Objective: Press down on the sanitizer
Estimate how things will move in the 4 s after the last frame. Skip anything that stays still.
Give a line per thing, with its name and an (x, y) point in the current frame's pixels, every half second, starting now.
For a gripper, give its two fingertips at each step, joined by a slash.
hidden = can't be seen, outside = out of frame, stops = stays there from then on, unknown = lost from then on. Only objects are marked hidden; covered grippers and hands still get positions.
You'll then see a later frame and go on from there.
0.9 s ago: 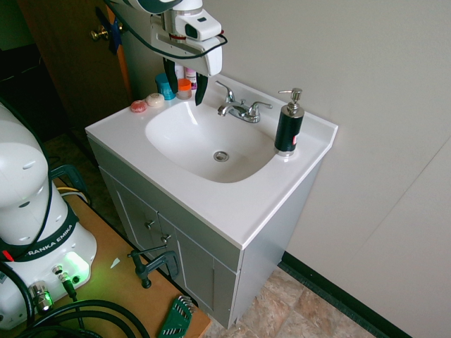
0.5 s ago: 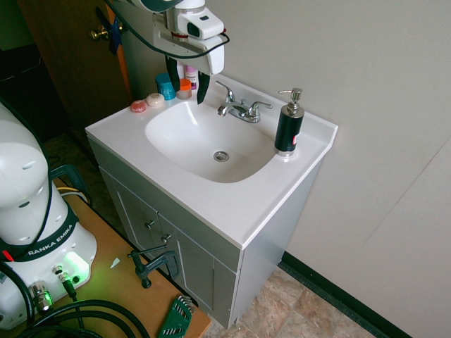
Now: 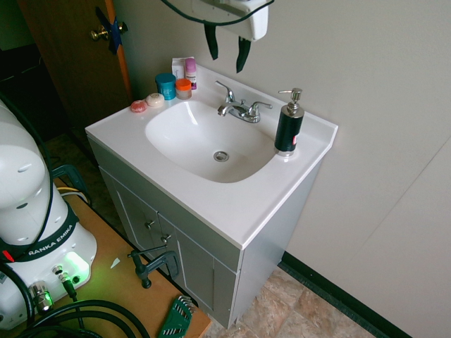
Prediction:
gripper: (244, 68)/(222, 55) (279, 55)/(259, 42) (291, 64)/(280, 56) (294, 76)/(293, 75) (298, 86)/(298, 86) (298, 93)/(298, 93) (301, 92)/(301, 92) (279, 66)/(279, 66) (250, 88)/(245, 85)

